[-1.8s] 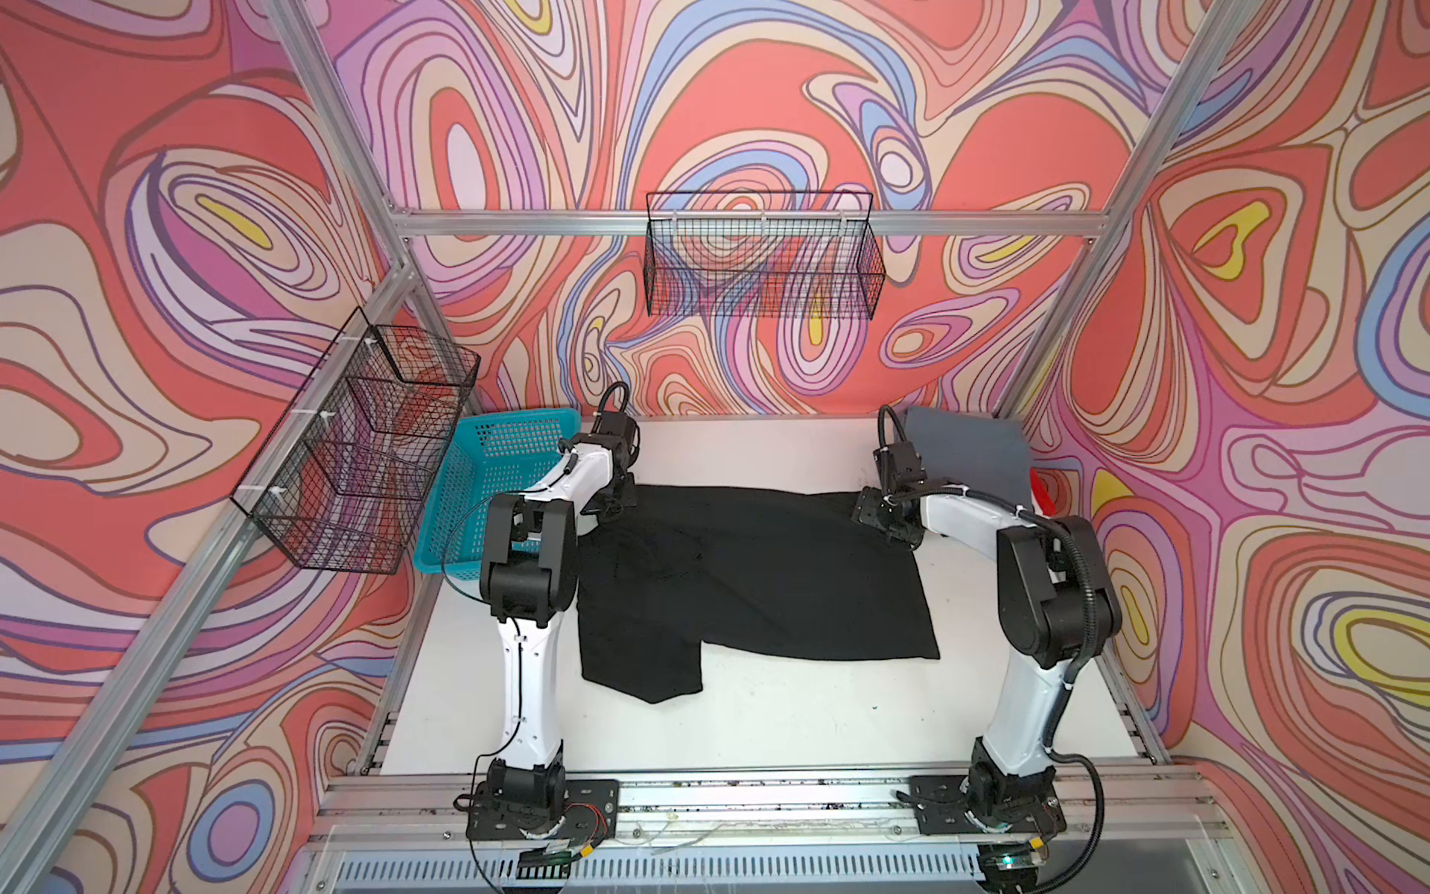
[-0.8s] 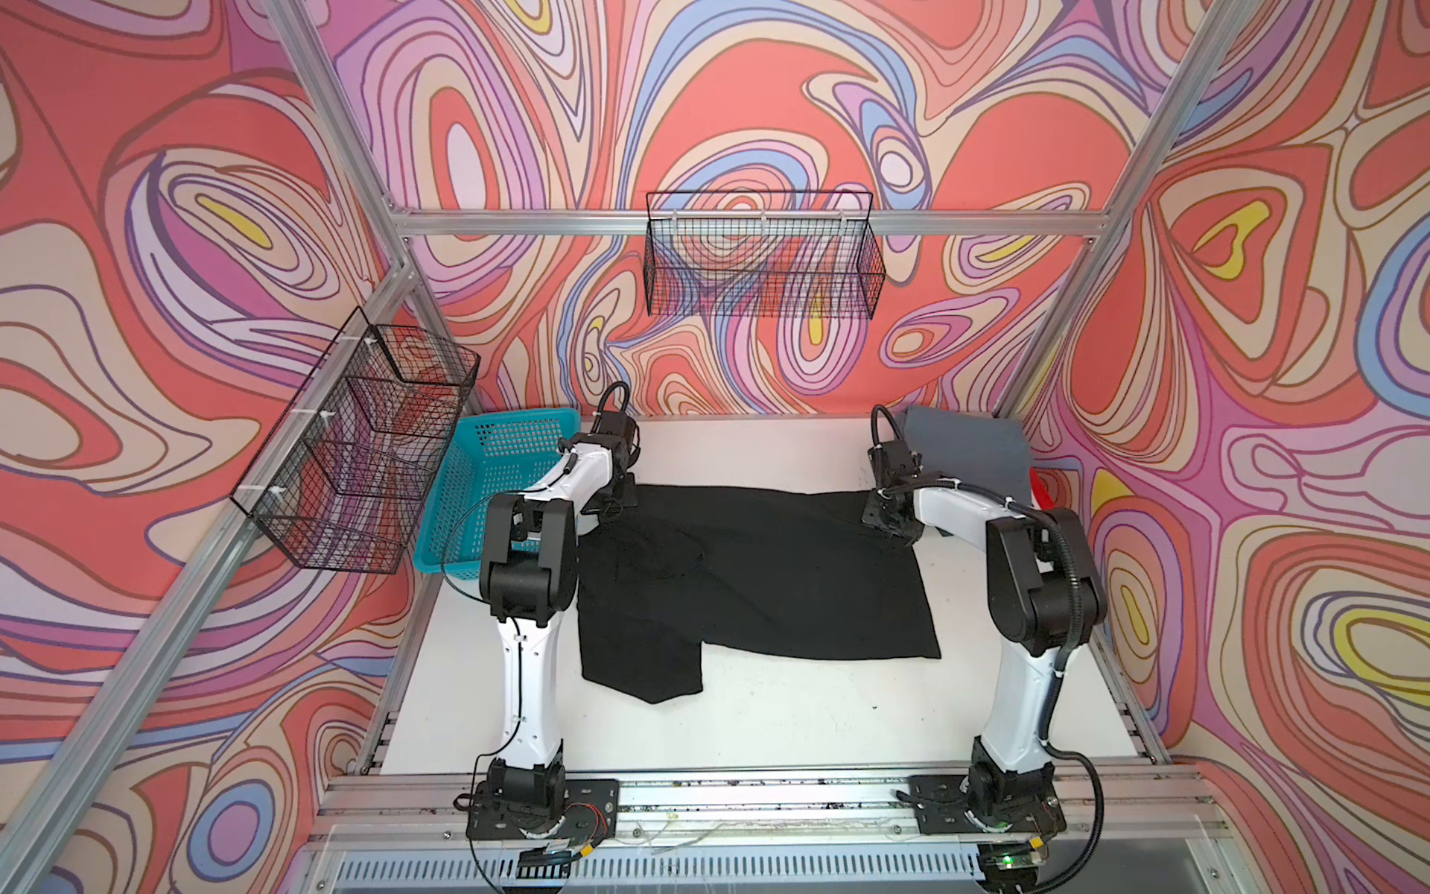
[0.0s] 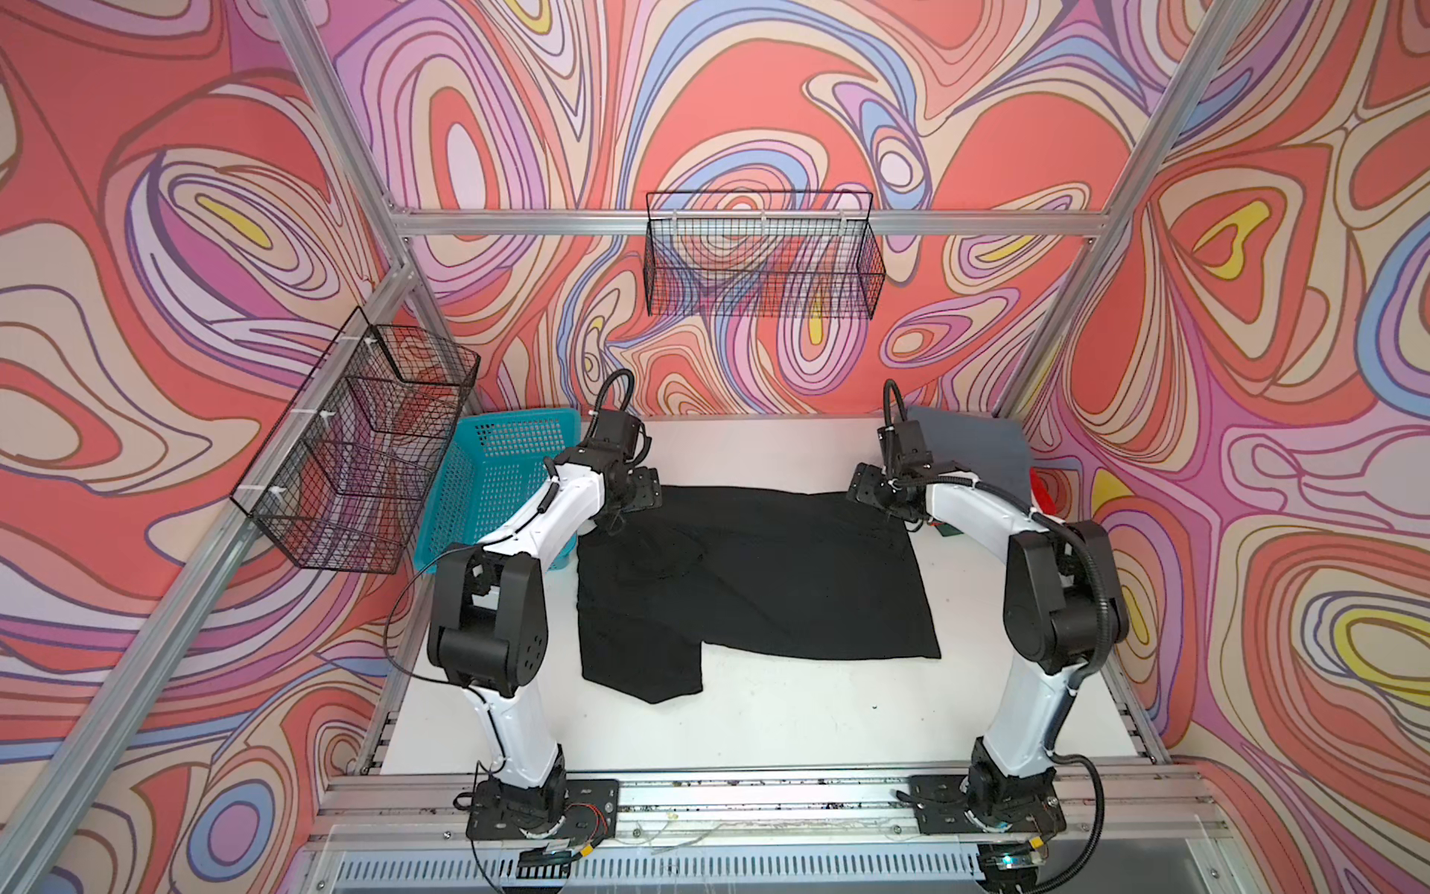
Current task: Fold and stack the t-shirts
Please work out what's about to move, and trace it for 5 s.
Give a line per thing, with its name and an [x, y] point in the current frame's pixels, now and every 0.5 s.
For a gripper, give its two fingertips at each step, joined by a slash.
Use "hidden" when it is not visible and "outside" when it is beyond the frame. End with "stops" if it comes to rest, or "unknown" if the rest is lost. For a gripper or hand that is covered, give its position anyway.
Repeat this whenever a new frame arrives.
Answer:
robot's left gripper: [610, 504]/[652, 496] [571, 569]/[618, 558] [571, 593]/[607, 579] [582, 581]/[604, 570] [589, 583]/[599, 578] [589, 584]/[589, 584] [578, 585]/[578, 585] [554, 580]/[584, 569] [548, 590]/[599, 569] [572, 659]/[621, 637] [583, 700]/[631, 680]
robot's right gripper: [854, 488]/[893, 503] [848, 496]/[888, 510] [817, 493]/[854, 503] [817, 509]/[854, 518] [818, 506]/[855, 514] [817, 503]/[854, 511] [821, 493]/[858, 502] [818, 489]/[857, 499] [837, 478]/[883, 491] [889, 562]/[942, 581] [908, 618]/[959, 645]

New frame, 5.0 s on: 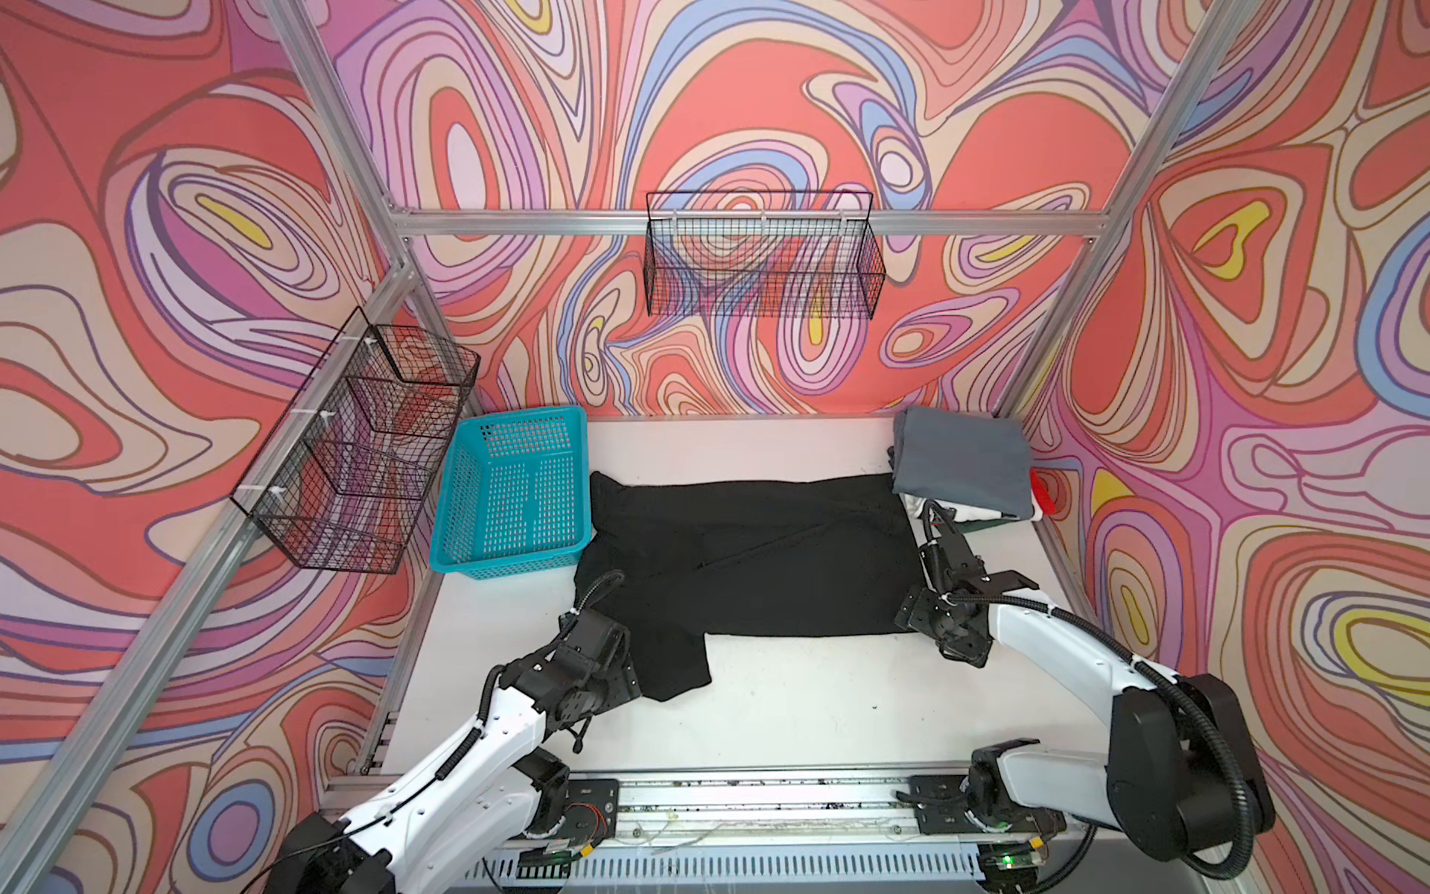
robot's left gripper: [583, 701]/[630, 680] [591, 684]/[627, 668] [610, 670]/[610, 670] [601, 667]/[601, 667] [592, 646]/[592, 646] [597, 616]/[597, 616] [595, 596]/[595, 596] [605, 573]/[605, 573] [608, 557]/[608, 557] [604, 544]/[630, 536] [578, 547]/[612, 535]
robot's right gripper: [908, 620]/[959, 647] [908, 622]/[946, 646] [918, 619]/[934, 629] [931, 614]/[931, 614] [941, 610]/[941, 610] [930, 574]/[930, 574] [919, 553]/[919, 553] [919, 554]/[919, 554] [913, 545]/[913, 545] [903, 543]/[920, 550] [901, 539]/[923, 548]

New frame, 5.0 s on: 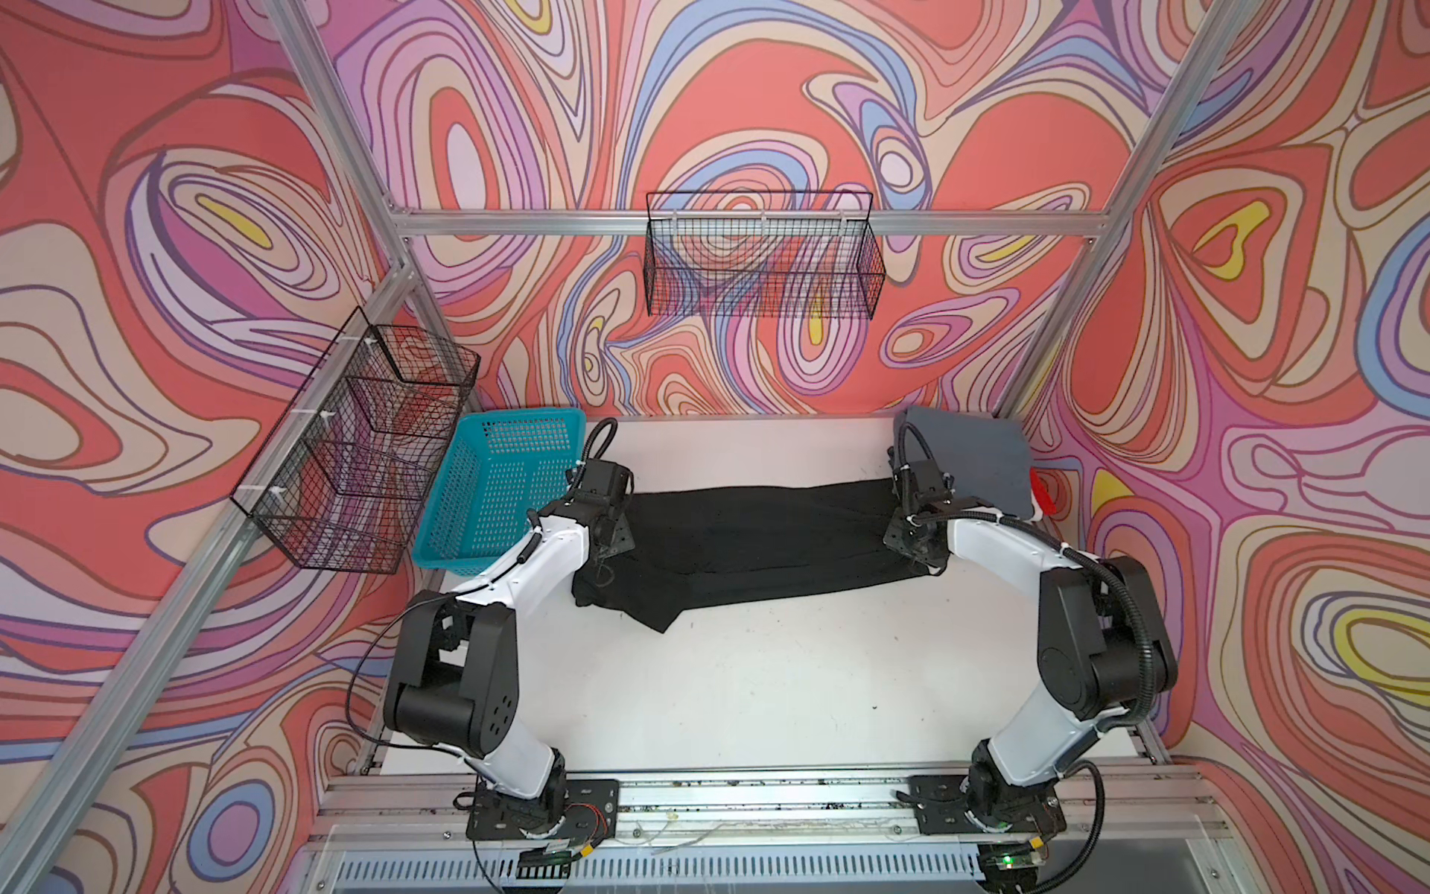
robot's left gripper: [581, 547]/[614, 536] [564, 547]/[607, 530] [605, 584]/[650, 573] [641, 620]/[679, 612] [659, 622]/[682, 618] [665, 604]/[665, 604] [665, 577]/[665, 577] [658, 540]/[658, 540] [654, 536]/[654, 536] [637, 522]/[665, 522] [602, 537]/[641, 534]
robot's right gripper: [901, 539]/[923, 548] [893, 523]/[939, 543] [878, 536]/[926, 559] [838, 558]/[882, 581] [839, 557]/[882, 580] [846, 556]/[890, 578] [853, 561]/[898, 582] [859, 563]/[905, 583] [850, 557]/[897, 575] [834, 543]/[879, 556] [847, 536]/[890, 553]

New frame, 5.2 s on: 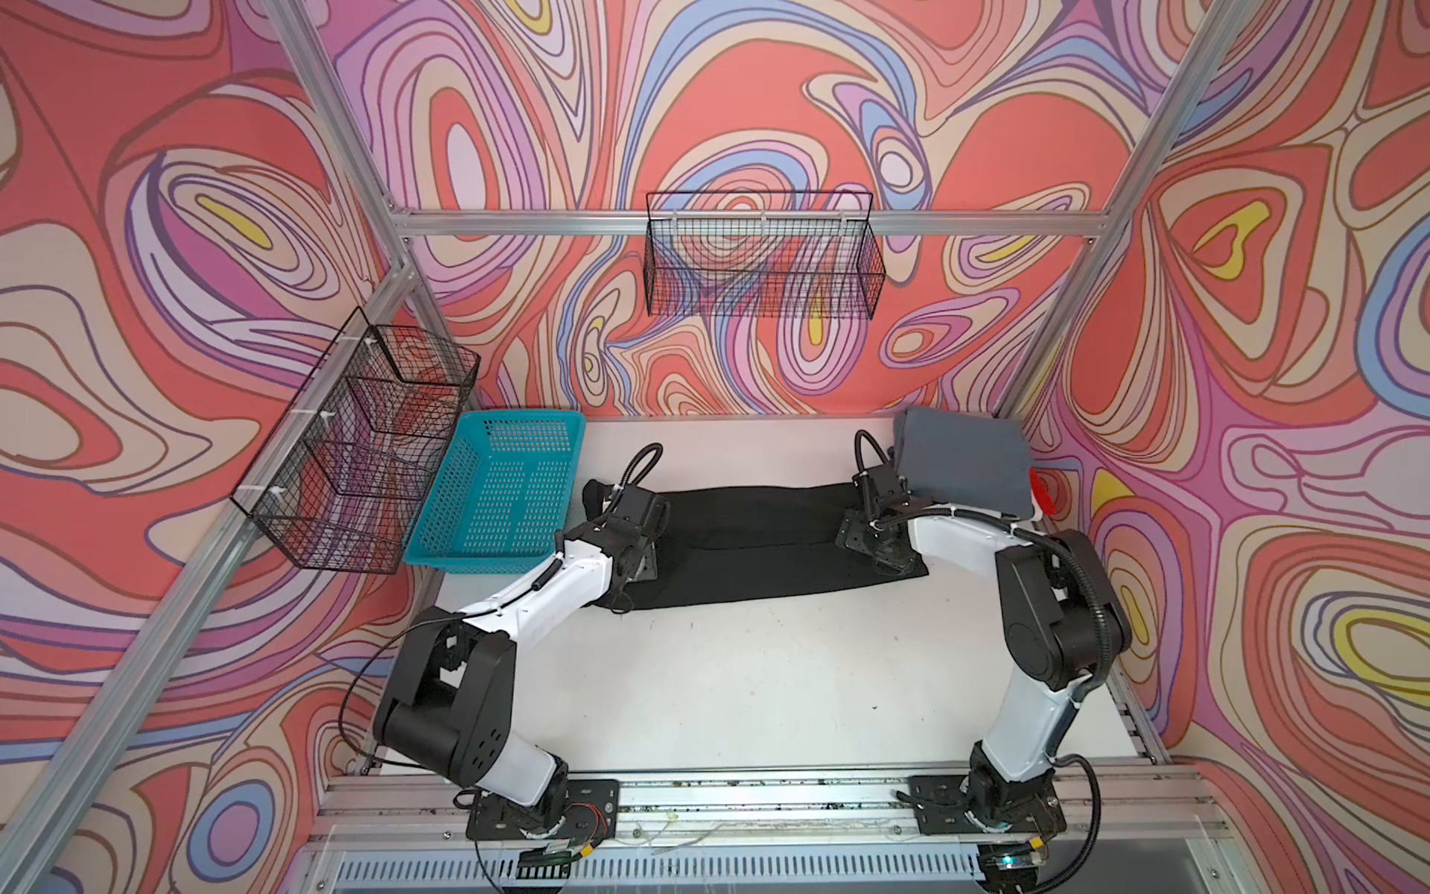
robot's left gripper: [597, 562]/[637, 558] [617, 579]/[647, 573] [629, 552]/[630, 552] [618, 528]/[632, 528] [600, 502]/[630, 500] [625, 556]/[647, 555] [620, 565]/[637, 563] [620, 520]/[636, 518] [610, 506]/[632, 502] [628, 513]/[660, 508] [642, 558]/[677, 554]
robot's right gripper: [847, 537]/[891, 554] [849, 533]/[893, 550] [850, 534]/[894, 550] [852, 538]/[897, 554] [855, 541]/[901, 556] [853, 540]/[899, 556] [854, 548]/[900, 564] [863, 566]/[910, 581] [868, 569]/[916, 584] [864, 554]/[912, 568] [815, 533]/[862, 541]

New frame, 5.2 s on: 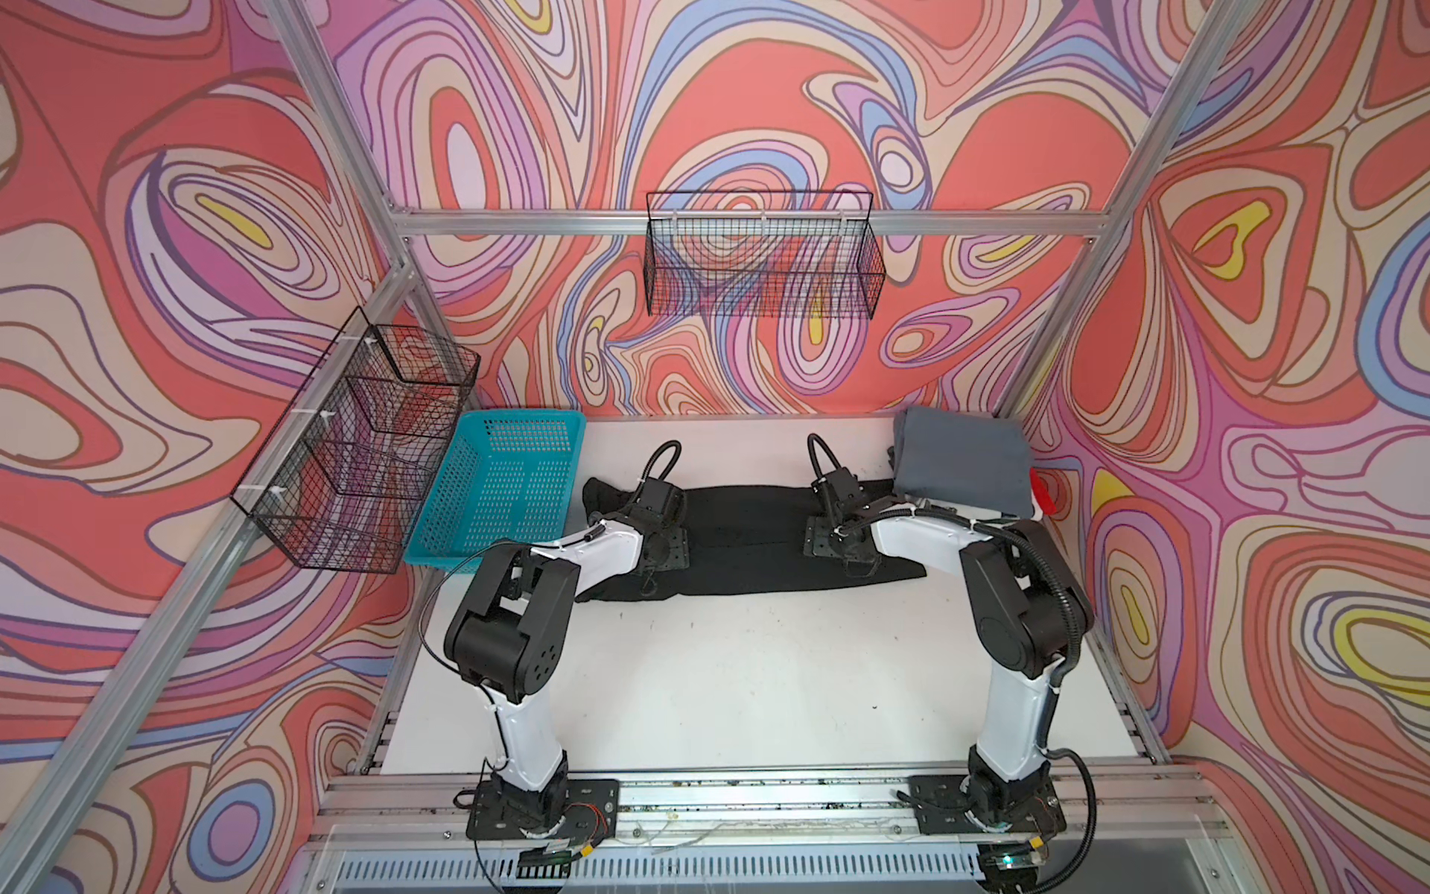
black t-shirt: [748, 539] [748, 527] [764, 521] [780, 532] [774, 546] [775, 560] [779, 569] [780, 570] [780, 572] [778, 579] [767, 577]
robot's left gripper: [645, 557]/[679, 553] [647, 531]/[679, 525] [662, 498]/[693, 494] [686, 470]/[714, 466] [692, 468]/[721, 465] [694, 469]/[723, 467] [680, 487]/[722, 483] [675, 483]/[717, 478] [697, 478]/[734, 472] [747, 482]/[781, 478] [766, 478]/[796, 472]
robot's right gripper: [813, 542]/[857, 548] [816, 542]/[858, 546] [823, 562]/[865, 569] [800, 590]/[843, 595] [757, 619]/[801, 619] [747, 629]/[795, 627] [796, 584]/[825, 586] [809, 593]/[829, 594] [803, 597]/[825, 598] [776, 615]/[798, 616] [739, 611]/[761, 611]

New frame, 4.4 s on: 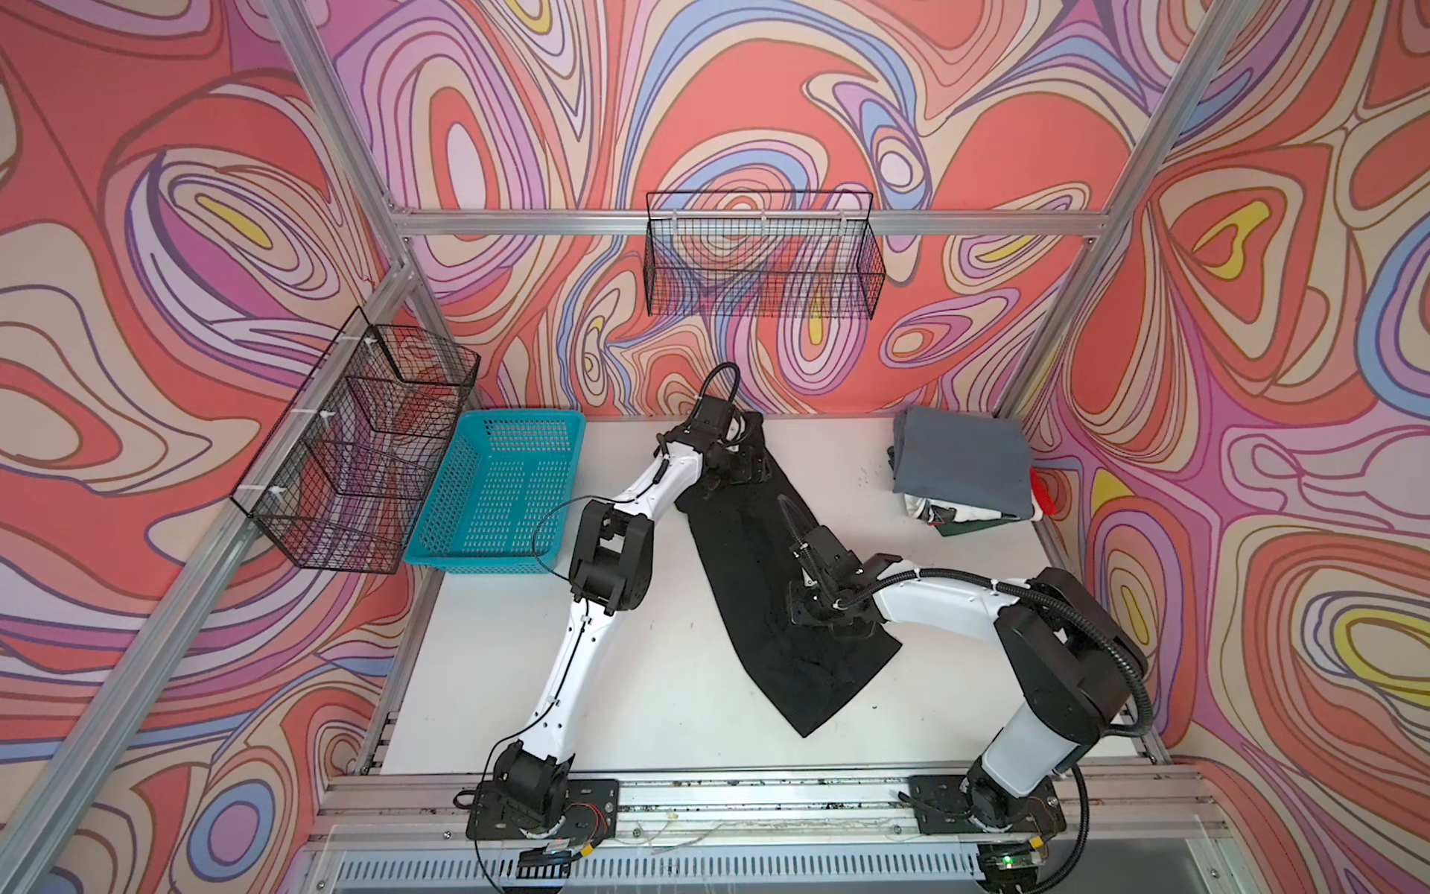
robot's left gripper: [736, 479]/[771, 475] [768, 478]/[798, 473] [761, 475]/[791, 467] [751, 462]/[788, 455] [733, 482]/[773, 475] [706, 515]/[753, 513] [668, 590]/[719, 595] [670, 665]/[711, 675] [672, 708]/[709, 719] [697, 710]/[730, 720] [744, 717]/[744, 717]
robot's right gripper: [784, 613]/[806, 614] [741, 611]/[763, 611] [731, 609]/[765, 610] [747, 607]/[795, 611] [784, 608]/[835, 618] [834, 644]/[866, 651] [840, 660]/[867, 667] [852, 675]/[852, 675] stops

